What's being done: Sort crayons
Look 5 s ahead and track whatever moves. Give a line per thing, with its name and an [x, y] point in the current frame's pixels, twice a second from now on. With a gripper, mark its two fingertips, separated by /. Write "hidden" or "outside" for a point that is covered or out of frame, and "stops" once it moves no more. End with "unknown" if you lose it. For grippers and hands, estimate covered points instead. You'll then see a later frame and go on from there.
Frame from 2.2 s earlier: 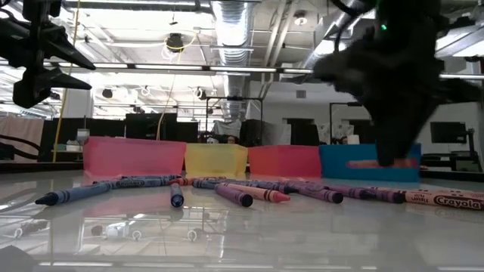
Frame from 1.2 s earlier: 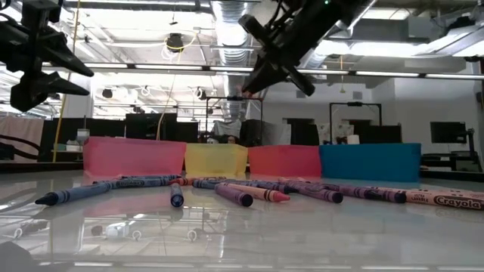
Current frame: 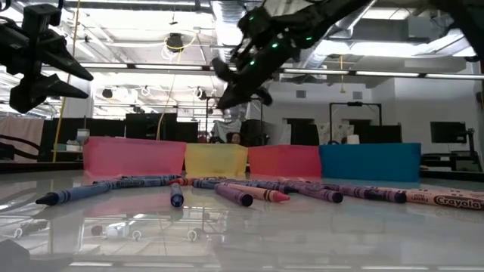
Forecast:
robot's left gripper: [89, 92]/[93, 77] [89, 92]/[93, 77] [89, 93]/[93, 77] [89, 93]/[93, 77] [89, 93]/[93, 77] [89, 93]/[93, 77] [84, 111]/[89, 95] [80, 116]/[86, 100] stops
robot's right gripper: [218, 107]/[218, 107] [214, 142]/[214, 142] [220, 152]/[221, 152] [211, 145]/[216, 147] [268, 103]/[272, 105] [314, 97]/[320, 98] [323, 103]/[330, 104] [297, 145]/[304, 147] [296, 147]/[308, 149] [293, 150]/[307, 151] [333, 192]/[347, 191]

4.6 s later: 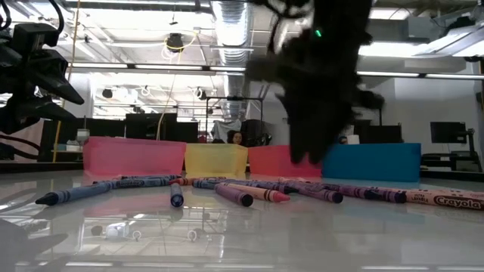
purple crayon: [349, 191] [348, 191] [359, 191] [342, 186] [267, 137] [188, 98] [174, 79] [161, 102] hidden hidden hidden
pink crayon: [451, 193] [451, 193] [449, 191] [471, 190] hidden hidden hidden hidden hidden hidden hidden
robot's right gripper: [300, 164]/[315, 164] [334, 192]/[348, 191] [333, 190]/[334, 190] [324, 185]/[324, 185] [247, 131]/[247, 131] [183, 91]/[183, 91] [173, 58]/[173, 58] [158, 90]/[159, 90] [155, 121]/[158, 122] [195, 87]/[200, 91] [304, 89]/[310, 88]

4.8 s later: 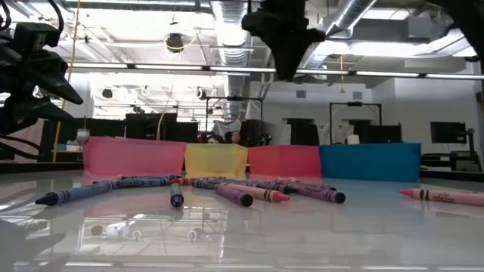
pink crayon: hidden hidden hidden hidden hidden hidden hidden [462, 187] [440, 187] [424, 186] [417, 186]
robot's right gripper: [280, 82]/[286, 83] [406, 132]/[411, 127] outside outside outside outside outside outside outside outside outside

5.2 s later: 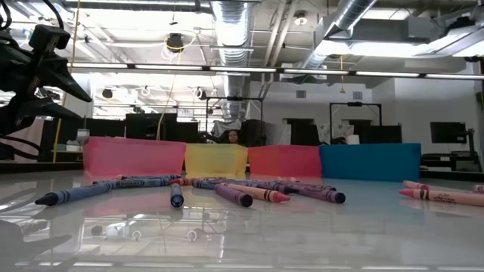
purple crayon: hidden hidden hidden hidden hidden [265, 113] [187, 95] [163, 130] hidden hidden hidden
robot's left gripper: [84, 115]/[91, 98] [84, 115]/[91, 98] [84, 115]/[91, 98] [84, 115]/[91, 98] [83, 115]/[90, 98] [71, 119]/[78, 102] [73, 119]/[79, 101] [73, 119]/[79, 101] [74, 119]/[80, 101] stops
robot's right gripper: outside outside outside outside outside [235, 96]/[235, 96] [182, 88]/[182, 88] [158, 126]/[159, 127] [158, 111]/[163, 114] [190, 76]/[197, 80] [115, 108]/[125, 111]

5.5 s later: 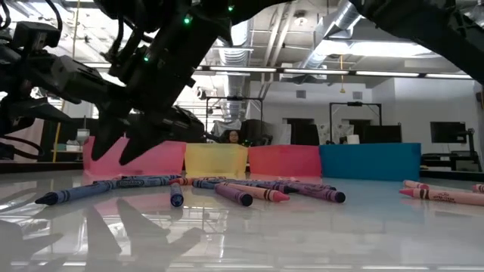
pink crayon: [118, 179] [118, 179] [132, 154] [154, 113] [248, 53] [346, 63] [393, 111] hidden hidden hidden hidden
robot's left gripper: [75, 118]/[81, 101] [69, 120]/[73, 102] [69, 120]/[73, 102] [70, 120]/[74, 102] [64, 120]/[68, 102] [74, 113]/[81, 94] [86, 110]/[93, 93] stops
robot's right gripper: [97, 152]/[120, 157] [102, 171]/[124, 175] [127, 187]/[130, 187] [135, 123]/[136, 123] [259, 53]/[259, 53] [346, 63]/[347, 63] [388, 117]/[388, 117] [392, 143]/[392, 143] [380, 145]/[389, 144] [377, 109]/[388, 113] outside

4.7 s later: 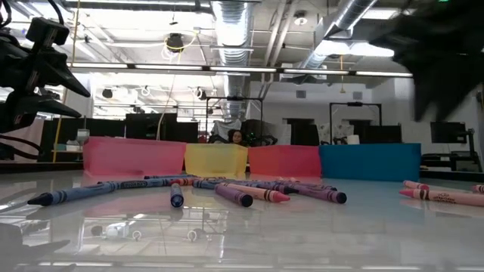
pink crayon: [479, 189] [479, 189] [479, 189] [479, 189] [479, 189] [479, 189] [474, 189] [468, 190] stops
pink crayon: hidden hidden hidden hidden hidden hidden [445, 143] [397, 136] [348, 125] [384, 112] hidden
robot's right gripper: [420, 120]/[435, 124] outside outside outside outside outside outside [357, 133]/[357, 133] [340, 118]/[341, 118] [382, 112]/[382, 112] [374, 141]/[374, 141]

